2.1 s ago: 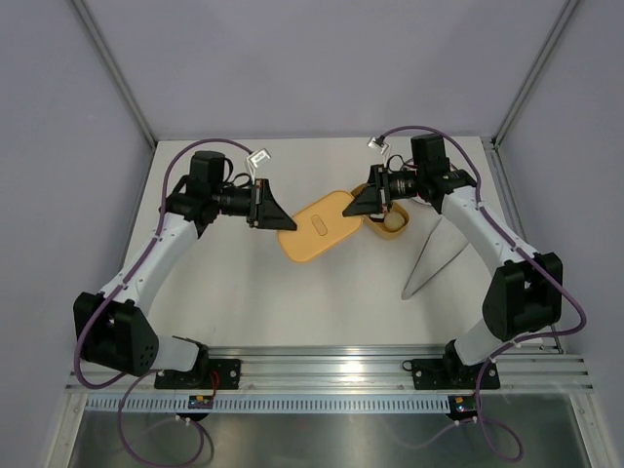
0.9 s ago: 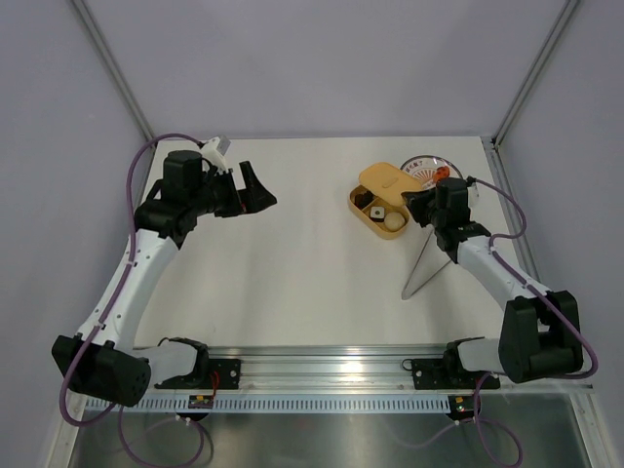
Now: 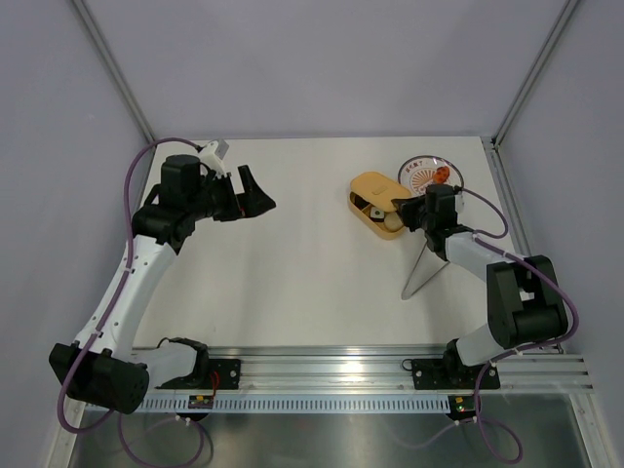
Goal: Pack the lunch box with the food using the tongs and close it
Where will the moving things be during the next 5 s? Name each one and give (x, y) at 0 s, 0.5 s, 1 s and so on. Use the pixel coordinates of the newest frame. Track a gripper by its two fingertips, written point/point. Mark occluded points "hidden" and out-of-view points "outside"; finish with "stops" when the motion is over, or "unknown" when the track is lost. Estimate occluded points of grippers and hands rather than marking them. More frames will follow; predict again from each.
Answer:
orange lunch box lid: (381, 191) (380, 197) (379, 200) (380, 204) (378, 203) (378, 207) (378, 209) (378, 209) (376, 208) (371, 201) (369, 200)
orange lunch box base: (377, 212) (376, 212) (376, 212) (376, 211) (376, 210) (376, 211) (376, 212) (376, 212) (375, 211) (370, 205) (368, 203)
robot's right gripper: (395, 203)/(395, 204) (394, 209)/(394, 210) (394, 212)/(394, 213) (395, 215)/(395, 217) (393, 215)/(393, 216) (391, 211)/(397, 228) (393, 208)/(405, 228) (395, 216)/(411, 237) (386, 211)/(403, 230) (381, 205)/(396, 221) (376, 209)/(390, 224)

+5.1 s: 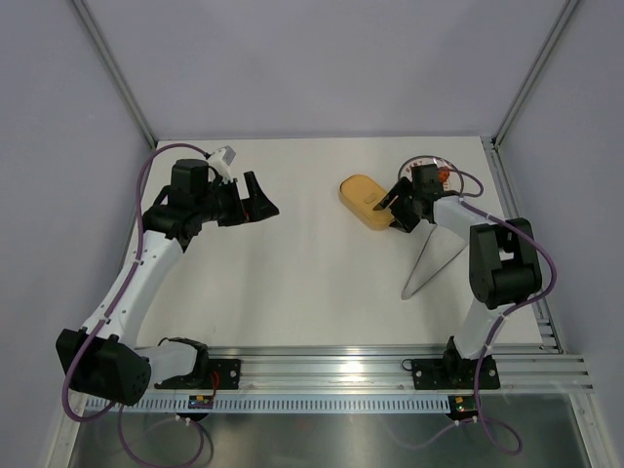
robot's left gripper: (250, 215)/(278, 210) (251, 215)/(278, 210) (251, 215)/(278, 210) (251, 217)/(278, 212) (251, 217)/(278, 212) (263, 191)/(289, 182) (307, 175)/(329, 163) (327, 176)/(346, 163) (341, 176)/(358, 164) (341, 176)/(358, 164) (339, 185)/(357, 173)
robot's right gripper: (376, 209)/(391, 224) (381, 210)/(394, 222) (384, 212)/(397, 224) (376, 200)/(388, 211) (377, 201)/(390, 212) (396, 210)/(404, 216) (401, 219)/(401, 219) (399, 220)/(399, 220) stops

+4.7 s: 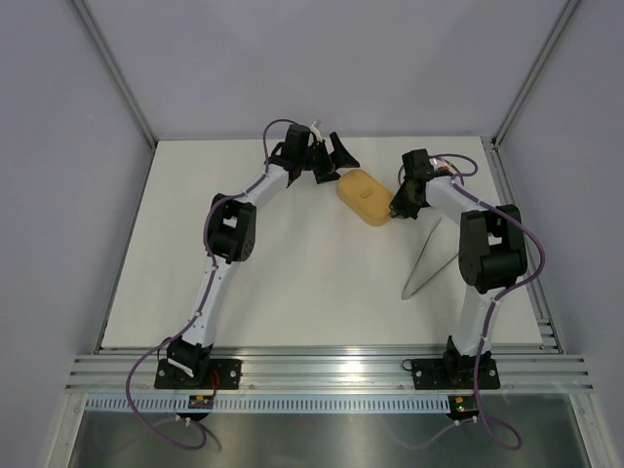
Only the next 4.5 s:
robot's left gripper: (341, 177)/(358, 165) (336, 188)/(355, 177) (317, 167)/(337, 157) (314, 171)/(335, 161) (303, 156)/(324, 146) (296, 169)/(317, 159) (294, 164)/(316, 154) (293, 168)/(314, 159) (292, 169)/(314, 160) (279, 170)/(303, 162)
robot's right gripper: (394, 216)/(394, 216) (402, 205)/(403, 206) (378, 186)/(383, 188) (376, 201)/(381, 202) (359, 166)/(365, 168) (355, 183)/(360, 185) (368, 173)/(373, 175) (366, 206)/(371, 208) (370, 206)/(375, 208) (385, 174)/(416, 186)

